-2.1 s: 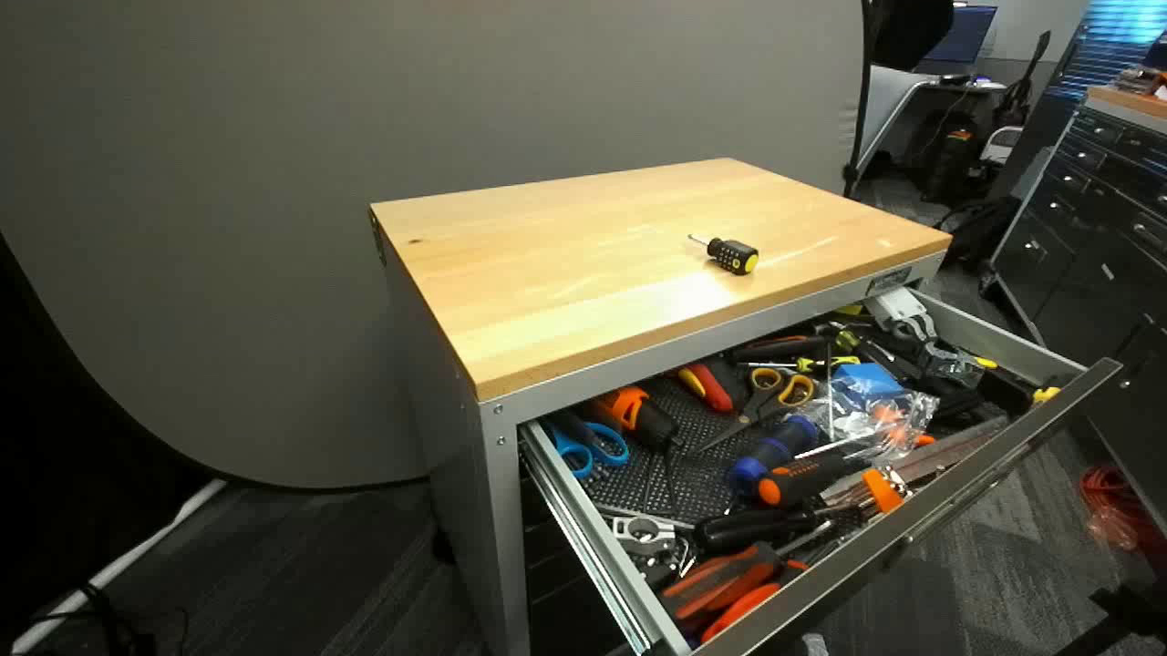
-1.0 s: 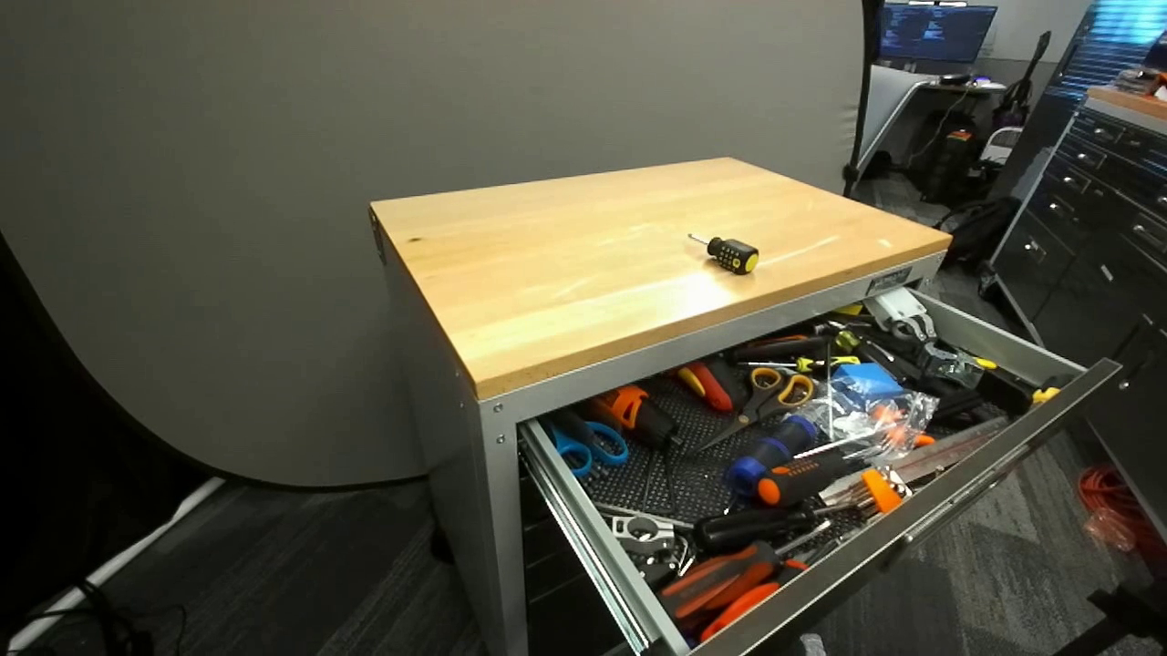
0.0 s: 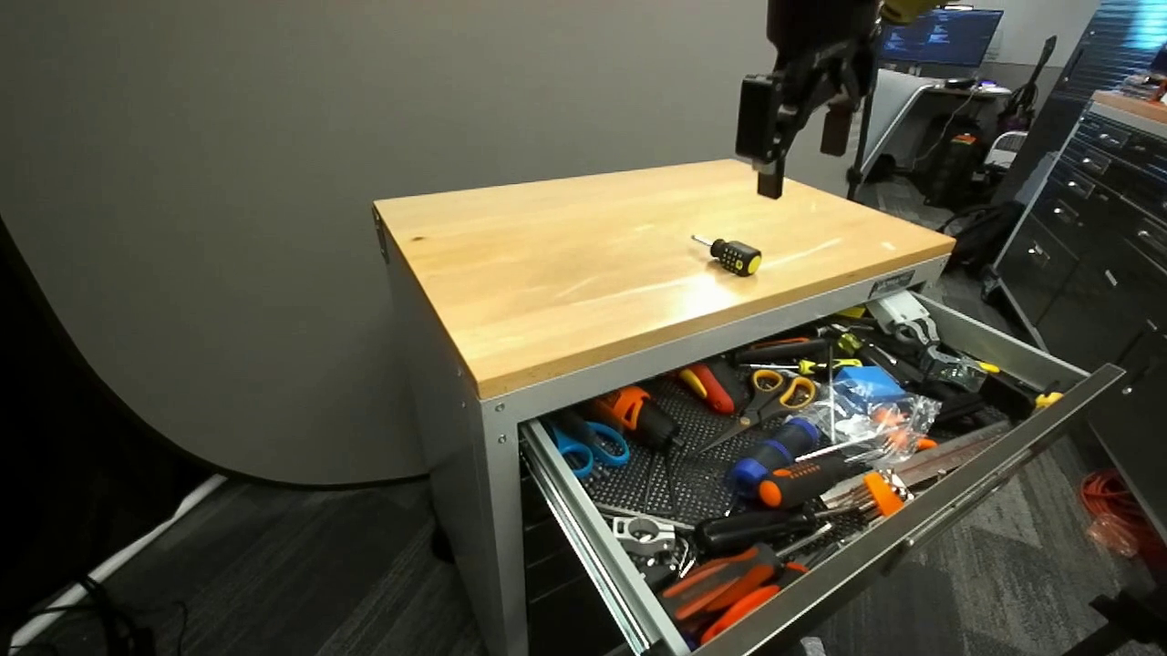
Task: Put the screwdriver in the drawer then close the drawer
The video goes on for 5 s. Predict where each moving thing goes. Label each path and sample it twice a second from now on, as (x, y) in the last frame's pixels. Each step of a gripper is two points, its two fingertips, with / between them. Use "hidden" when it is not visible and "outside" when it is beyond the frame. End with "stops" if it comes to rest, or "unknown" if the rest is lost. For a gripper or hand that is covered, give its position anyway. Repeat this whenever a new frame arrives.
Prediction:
stubby black and yellow screwdriver: (731, 255) (731, 255) (731, 255) (731, 255) (733, 255) (741, 255) (770, 258) (797, 268) (803, 306) (785, 368) (777, 397)
gripper: (830, 152)/(772, 191) (794, 211)/(738, 247) (760, 228)/(698, 255) (750, 235)/(693, 256) (742, 241)/(722, 248) (743, 240)/(730, 243) (780, 242)/(768, 245) (829, 252)/(817, 255) (901, 283)/(889, 287) (973, 269)/(959, 276) (1149, 267)/(1099, 310)

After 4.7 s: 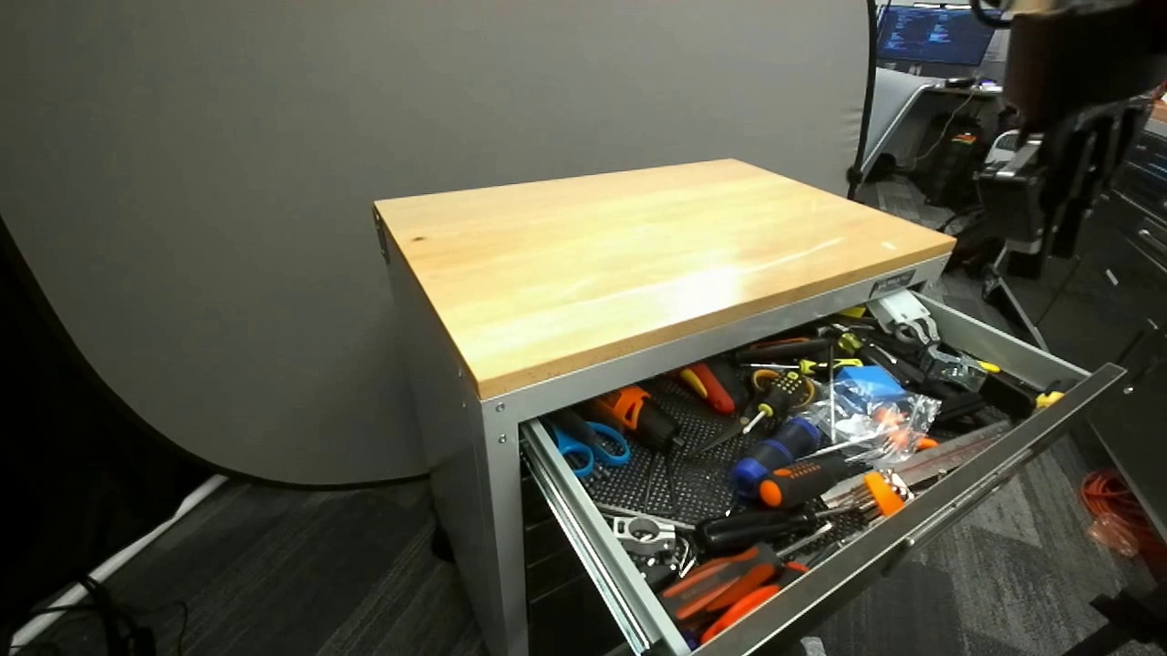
stubby black and yellow screwdriver: (777, 397) (777, 397) (777, 397) (777, 397) (772, 392) (749, 373) (728, 359) hidden hidden hidden hidden
metal tool drawer with black front: (802, 434) (802, 434) (802, 434) (802, 434) (797, 428) (771, 407) (739, 381) (711, 356) (695, 343) (686, 336) (682, 332)
gripper: (1059, 249)/(1029, 271) outside outside outside/(1134, 529) (1104, 488)/(1070, 508) (1030, 477)/(1029, 477) (955, 444)/(954, 444) (903, 417)/(902, 417) (864, 397)/(864, 397) (833, 377)/(832, 377) (815, 364)/(815, 364)

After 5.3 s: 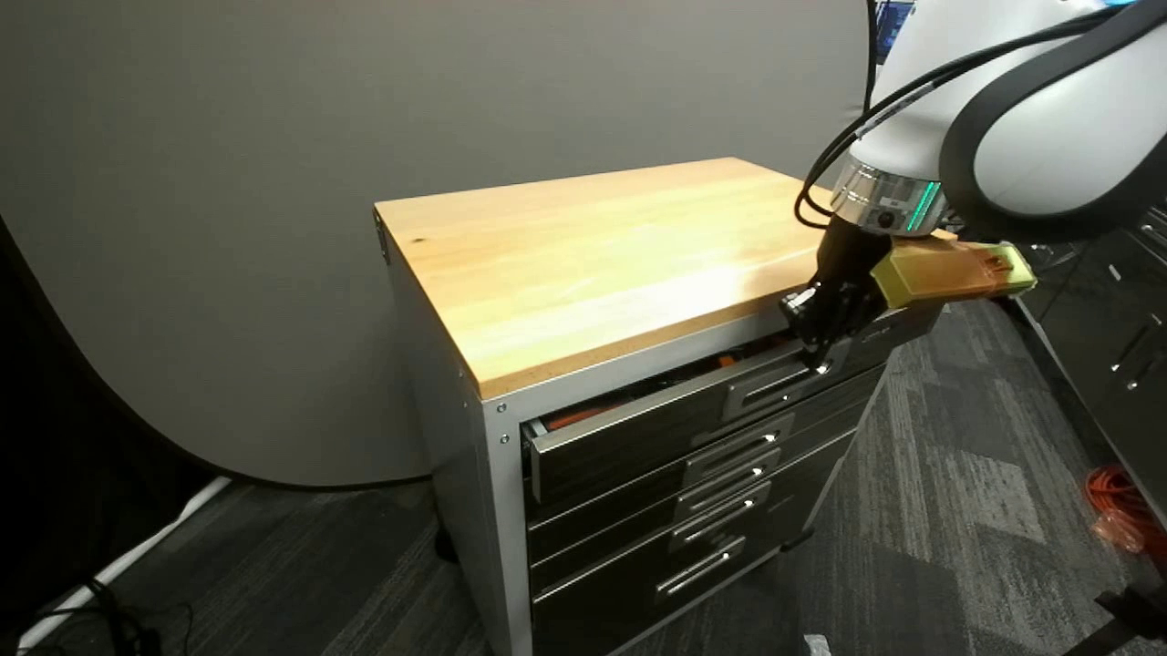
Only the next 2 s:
gripper: (809, 363)/(808, 364) (803, 362)/(802, 362) (791, 361)/(791, 361) (788, 357)/(787, 357) (848, 288)/(838, 293)

